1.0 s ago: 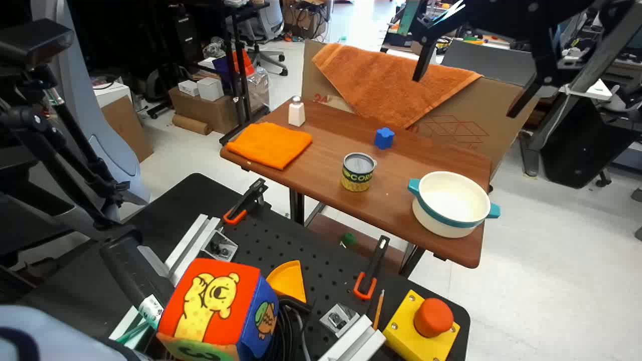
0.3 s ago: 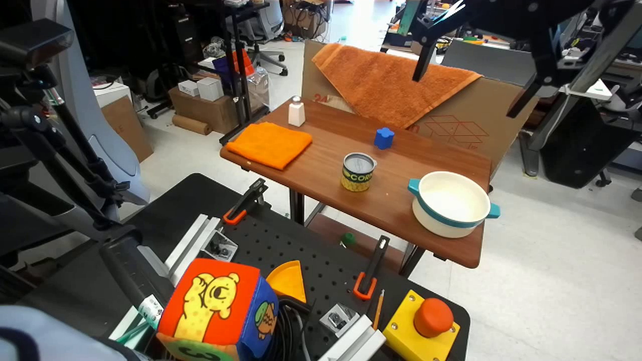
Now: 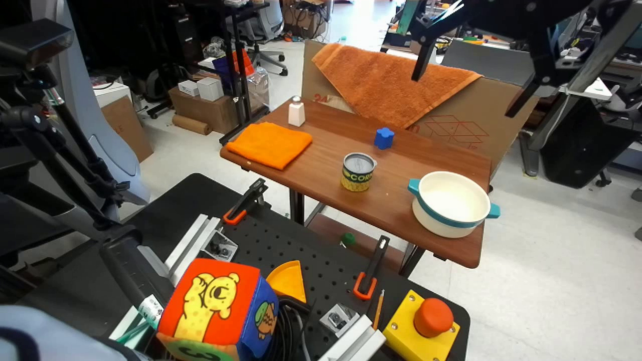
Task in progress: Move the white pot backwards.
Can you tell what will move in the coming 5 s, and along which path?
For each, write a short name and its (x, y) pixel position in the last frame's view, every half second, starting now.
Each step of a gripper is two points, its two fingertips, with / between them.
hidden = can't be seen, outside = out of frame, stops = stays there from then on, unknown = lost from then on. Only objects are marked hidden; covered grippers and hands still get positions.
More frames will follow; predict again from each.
white pot with teal handles: (452, 204) (452, 204) (452, 204) (452, 204) (452, 204) (452, 204) (452, 204) (461, 199) (473, 170) (474, 146) (467, 130)
gripper: (510, 111)/(423, 80) (507, 113)/(429, 81) (514, 123)/(451, 96) (500, 148)/(450, 126) (480, 171)/(438, 150) (466, 186)/(429, 165) (448, 194)/(424, 180) (434, 191)/(430, 188) (444, 172)/(442, 171) (456, 117)/(455, 116) (454, 116)/(454, 115)

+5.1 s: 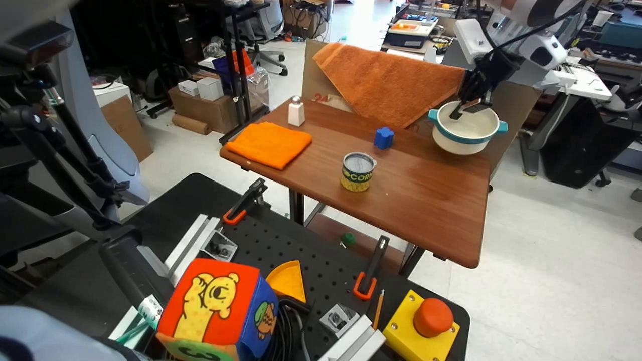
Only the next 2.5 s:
white pot with teal handles: (466, 127) (452, 145) stops
gripper: (452, 120)/(452, 119) (440, 139)/(440, 138) (442, 142)/(438, 132) (471, 124)/(451, 100) (511, 122)/(476, 99) (509, 125)/(475, 100)

